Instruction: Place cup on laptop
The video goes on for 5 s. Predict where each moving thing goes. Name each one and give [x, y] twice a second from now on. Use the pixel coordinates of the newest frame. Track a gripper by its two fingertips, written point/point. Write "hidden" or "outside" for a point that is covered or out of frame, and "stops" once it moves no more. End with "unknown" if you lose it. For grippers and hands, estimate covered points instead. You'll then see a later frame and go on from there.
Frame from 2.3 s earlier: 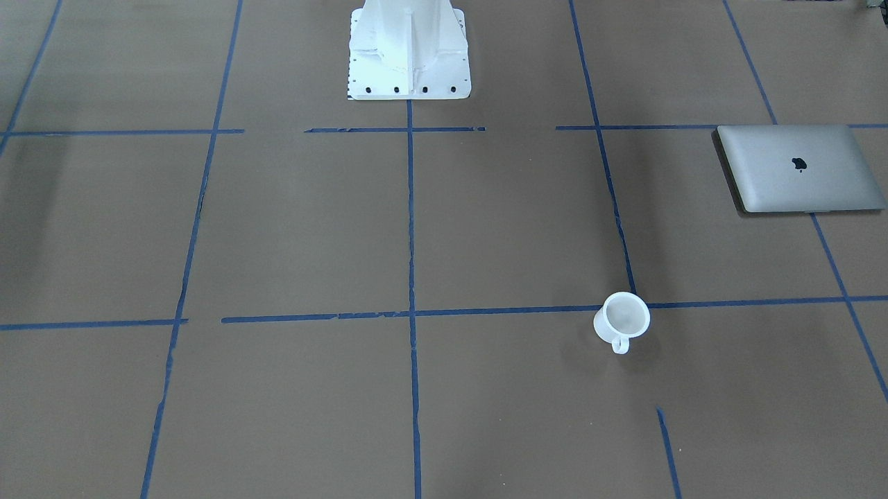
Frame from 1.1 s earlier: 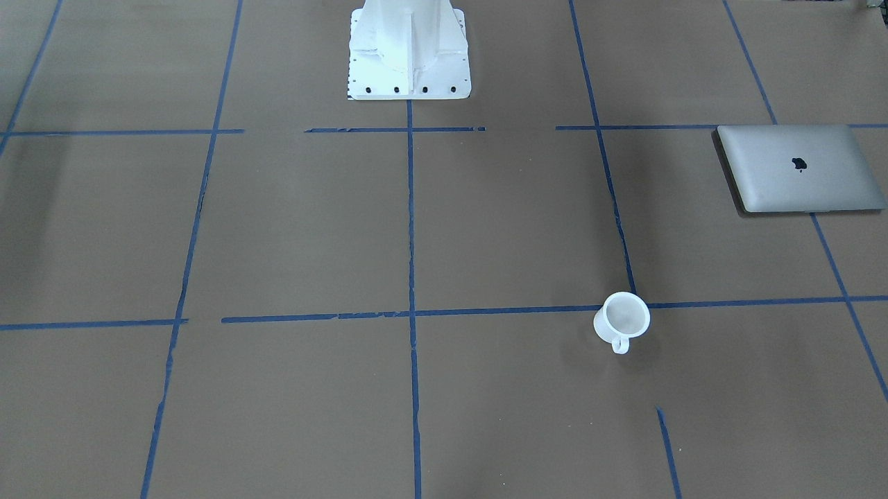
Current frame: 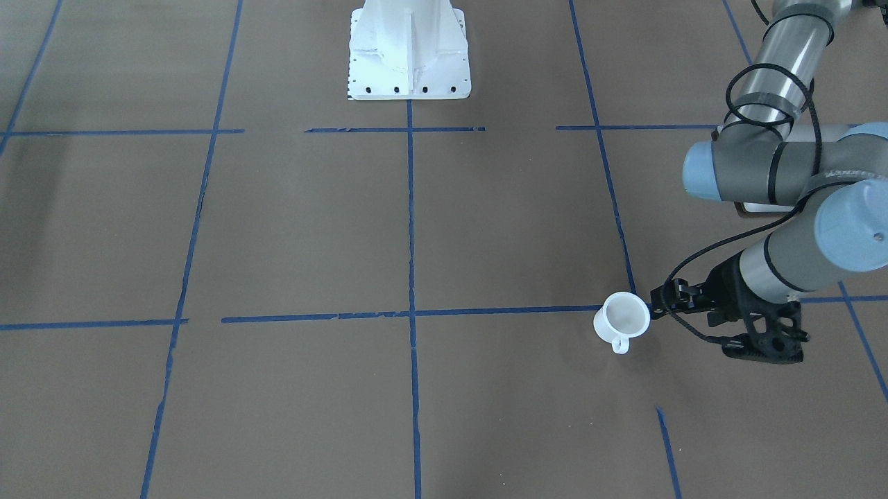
white cup: [622, 322] [622, 322] [622, 322] [629, 314] [669, 272] [710, 231] [753, 193] [797, 155] [812, 144] stops
robot's left gripper: [709, 320]/[656, 312] [666, 345]/[614, 338] [644, 348]/[596, 341] [626, 348]/[605, 345] [654, 329]/[645, 328] [747, 246]/[738, 246] [809, 180]/[801, 180] [815, 168]/[807, 169] [821, 169]/[814, 170] stops

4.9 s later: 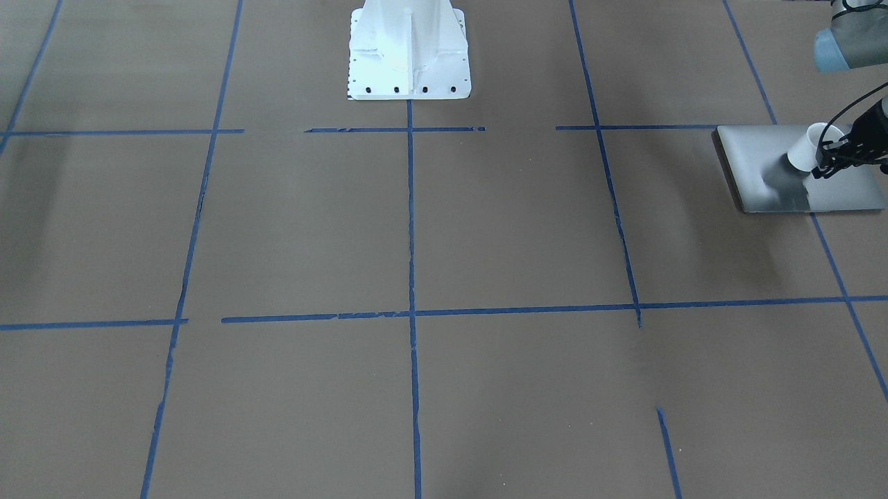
robot's left gripper: [820, 175]/[813, 175] [828, 175]/[806, 176] [860, 166]/[817, 164] outside outside outside outside outside outside stops

